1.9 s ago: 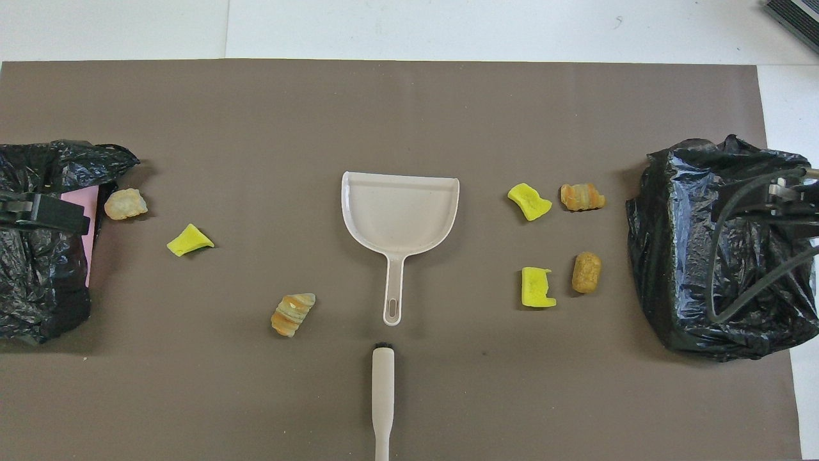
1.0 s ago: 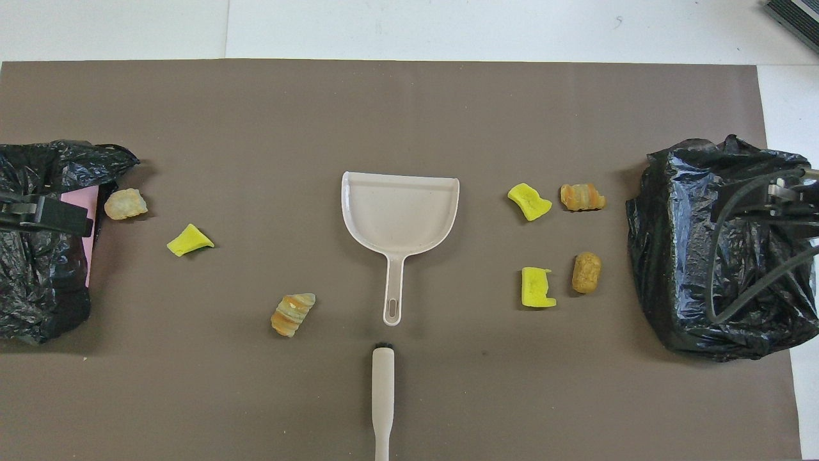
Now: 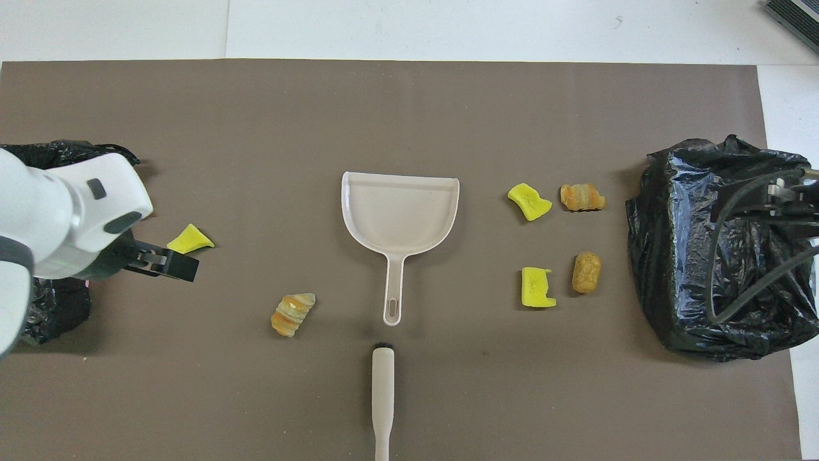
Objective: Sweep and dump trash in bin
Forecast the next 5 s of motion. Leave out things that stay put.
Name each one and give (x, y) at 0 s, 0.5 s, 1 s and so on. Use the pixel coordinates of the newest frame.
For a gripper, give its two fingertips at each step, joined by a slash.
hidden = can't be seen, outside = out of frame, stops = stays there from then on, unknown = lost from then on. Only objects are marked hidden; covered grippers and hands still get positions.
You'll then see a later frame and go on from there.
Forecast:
beige hand brush: (383, 421) (383, 421) (383, 421) (383, 421) (383, 421) (376, 437) (348, 429) (287, 378) (229, 321) (151, 273) (99, 239)
robot's left gripper: (245, 307)/(189, 289) (333, 355)/(281, 340) (397, 405)/(347, 393) (411, 453)/(363, 442) (408, 455)/(364, 447) (380, 458)/(367, 456) (353, 457)/(339, 457) (304, 403)/(289, 406) (240, 342)/(225, 345) (155, 290)/(139, 292) (107, 263)/(92, 262)
robot's right gripper: (795, 228)/(718, 213) (723, 207)/(650, 200) (594, 195)/(531, 188) (490, 216)/(434, 210) (429, 252)/(379, 248) (419, 278)/(373, 274) (409, 286)/(390, 284) stops

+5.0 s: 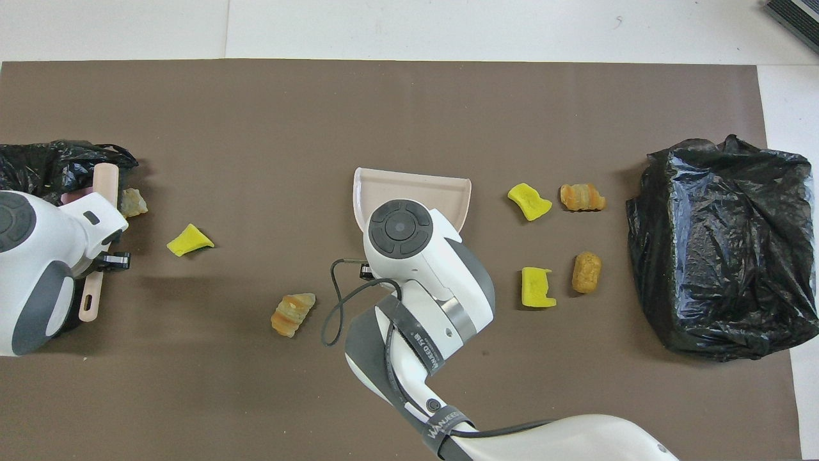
beige dustpan: (408, 225) (408, 225) (402, 219) (397, 216) (399, 219) (408, 219) (408, 219) (409, 221) (418, 230) (424, 236) (426, 236)
beige hand brush: (99, 239) (104, 237) (144, 235) (162, 232) (129, 225) (120, 216) (185, 236) (205, 250) (206, 275) (221, 291) (269, 289)
pale bread chunk: (125, 204) (124, 199) (125, 193) (125, 188) hidden (141, 194) (206, 212) (248, 223) (247, 224) (255, 224) (287, 220)
yellow wedge-shaped scrap: (189, 239) (189, 239) (211, 241) (227, 242) (227, 242) (227, 242) (227, 242) (247, 260) (247, 260) (259, 261) (299, 262)
robot's left gripper: (107, 264)/(91, 263) (138, 261)/(124, 261) (199, 273)/(185, 273) (167, 258)/(152, 258) (101, 242)/(86, 242) (126, 240)/(112, 239) (193, 262)/(180, 261) (208, 276)/(195, 275) (207, 306)/(194, 308) (245, 315)/(232, 317) (306, 305)/(294, 308)
robot's right gripper: (411, 284)/(395, 282) (416, 279)/(400, 278) (434, 262)/(420, 269) (455, 243)/(447, 256) (477, 237)/(470, 251) (478, 237)/(471, 252) (478, 237)/(471, 252) (477, 235)/(472, 250) (491, 216)/(493, 232) stops

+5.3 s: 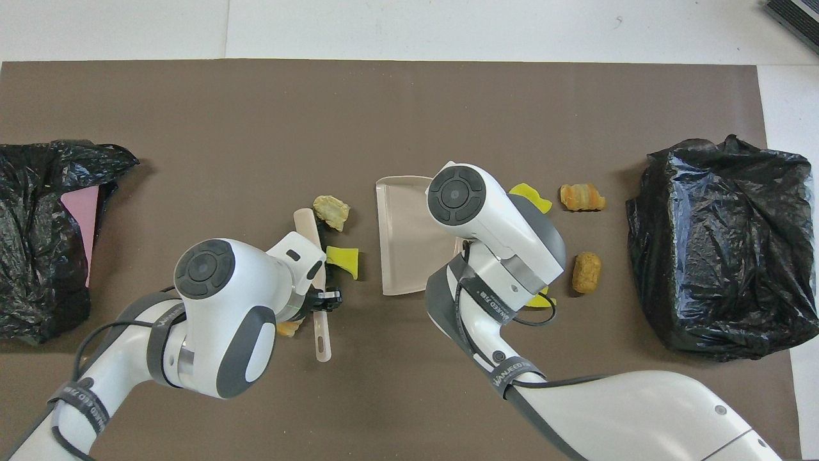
beige dustpan: (430, 234) (434, 229) (436, 227) (436, 227) (423, 248) (428, 260) (429, 260) (430, 258) (437, 255) (463, 237) (518, 211)
beige hand brush: (315, 283) (362, 285) (350, 310) (312, 345) (281, 371) (310, 336) (357, 313) (372, 307) (352, 309) (362, 352) (373, 370)
pale bread chunk: (331, 211) (369, 205) (394, 198) (413, 191) (396, 213) hidden hidden hidden hidden hidden (510, 178)
yellow wedge-shaped scrap: (343, 260) (390, 257) (412, 256) (421, 257) (407, 277) (408, 289) (410, 288) (415, 285) (422, 283) (448, 267) (505, 248)
striped croissant piece: (293, 314) hidden hidden hidden (293, 314) (323, 288) (374, 266) (401, 270) (408, 263) (436, 240) (491, 212)
robot's left gripper: (352, 305)/(340, 306) (401, 304)/(389, 305) (374, 323)/(361, 325) (329, 356)/(317, 363) (303, 386)/(291, 394) (329, 352)/(317, 358) (384, 335)/(372, 336) (383, 328)/(371, 328) (350, 341)/(336, 343) (381, 382)/(368, 384) (394, 400)/(381, 402)
robot's right gripper: (504, 212)/(505, 228) (506, 210)/(507, 226) (507, 210)/(508, 226) (506, 211)/(507, 226) (490, 229)/(492, 245) (494, 240)/(496, 257) (495, 240)/(498, 256) (499, 239)/(501, 255) (505, 236)/(507, 252) (552, 217)/(552, 234) (672, 188)/(671, 208)

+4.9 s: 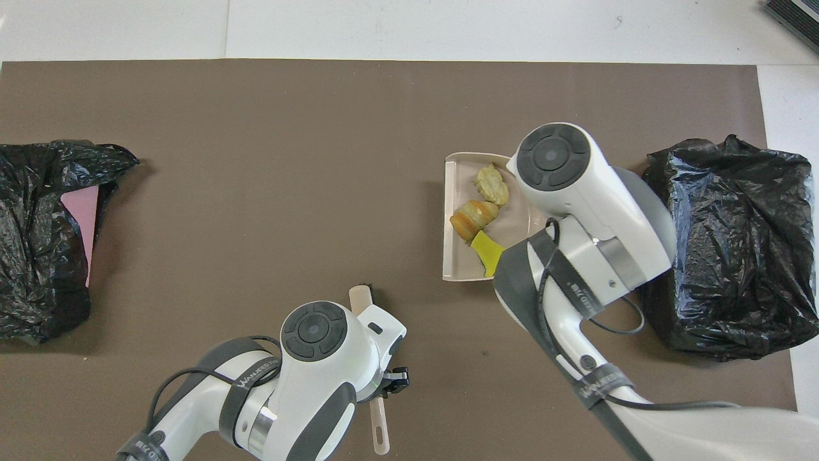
beige dustpan: (500, 216) (579, 192) (758, 212) (775, 219) (789, 241) (796, 259) (794, 264) (815, 253) (818, 247) (740, 209) (638, 160)
beige hand brush: (371, 368) (381, 379) (393, 379) stops
pale bread chunk: (491, 184) (572, 158) (744, 171) (761, 179) (778, 204) (752, 235) (707, 241) (709, 224) (709, 221) hidden hidden
yellow wedge-shaped scrap: (488, 252) (565, 233) (748, 255) (765, 262) (794, 283) (793, 300) (769, 310) (750, 312) (746, 312) hidden (746, 312)
striped croissant piece: (473, 218) (550, 193) (726, 214) (743, 221) (762, 247) (756, 271) (719, 276) (723, 279) (724, 279) hidden hidden
robot's left gripper: (391, 399)/(378, 401) (409, 395)/(377, 399) (383, 338)/(335, 348) (306, 287)/(259, 294) (228, 244)/(180, 249) (173, 219)/(117, 221) (119, 204)/(56, 208) (82, 202)/(11, 205) (69, 203)/outside (56, 205)/outside (58, 232)/outside
robot's right gripper: (640, 192)/(639, 211) (790, 192)/(789, 213) outside outside outside outside outside outside outside outside (743, 147)/(737, 171)

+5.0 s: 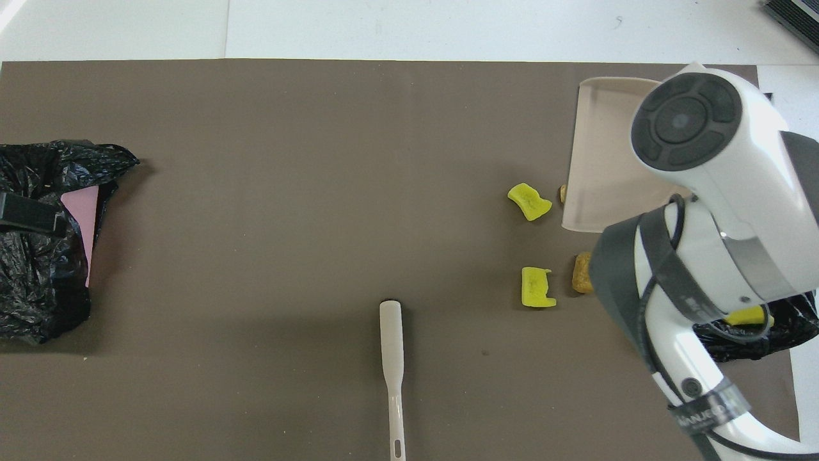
beige dustpan: (645, 161) (564, 144) (476, 116) (423, 144) (416, 154) (400, 179) (382, 184) (379, 187) stops
robot's left gripper: (58, 230)/outside (51, 240)/outside (53, 240)/outside (52, 240)/outside (52, 241)/outside (54, 242)/outside (58, 243)/outside (61, 244)/outside (62, 245)/outside (128, 242)/(59, 231) (241, 227)/(180, 217)
robot's right gripper: (758, 147)/(753, 171) (609, 174)/(595, 191) (528, 182)/(510, 190) (447, 216)/(430, 220) (414, 243)/(397, 245) (401, 242)/(385, 242) (391, 247)/(375, 247) (394, 246)/(369, 247) (412, 267)/(375, 270) (419, 368)/(363, 375) (425, 404)/(374, 410)

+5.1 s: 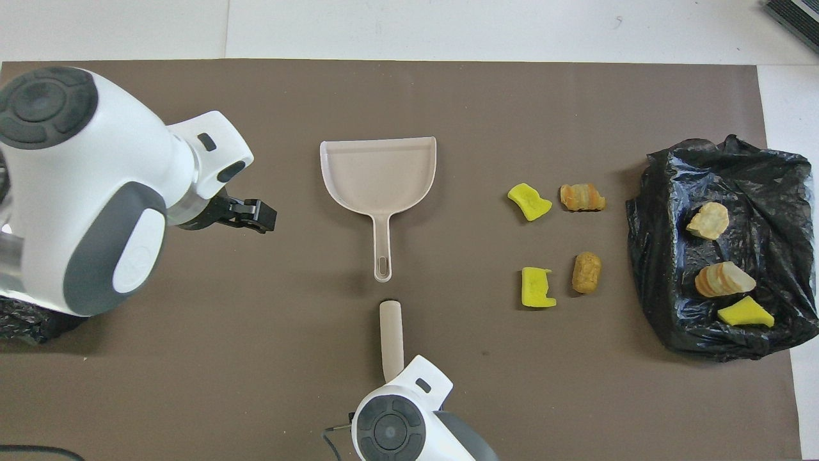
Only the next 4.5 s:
beige dustpan: (379, 191) (379, 191) (379, 191) (379, 191) (380, 192) (377, 189) (344, 180) (322, 181) (323, 197) (347, 246)
beige hand brush: (393, 379) (393, 379) (392, 381) (403, 381) (465, 366) (562, 333) (601, 336) (577, 337) (540, 322) (512, 306)
yellow notched scrap: (536, 287) (536, 287) (536, 287) (536, 287) (536, 287) (536, 287) (536, 287) (536, 287) (515, 285) (489, 281)
brown bread nugget: (586, 271) (586, 271) (586, 271) (586, 271) (586, 271) (586, 271) (586, 271) (569, 268) (535, 257) (503, 245)
robot's left gripper: (263, 225)/(204, 217) (354, 231)/(303, 230) (388, 237)/(338, 238) (396, 245)/(358, 245) (388, 243)/(368, 243) (377, 240)/(361, 239) (303, 233)/(288, 226) (266, 231)/(254, 220) (251, 235)/(247, 220) (281, 263)/(281, 246)
robot's right gripper: (424, 410)/(374, 415) (418, 418)/(382, 421) (405, 421)/(391, 422) (425, 423)/(410, 422) (509, 398)/(493, 395) (599, 359)/(584, 354) (608, 382)/(593, 377) (566, 373)/(553, 368) (524, 346)/(511, 342) (513, 336)/(500, 334)

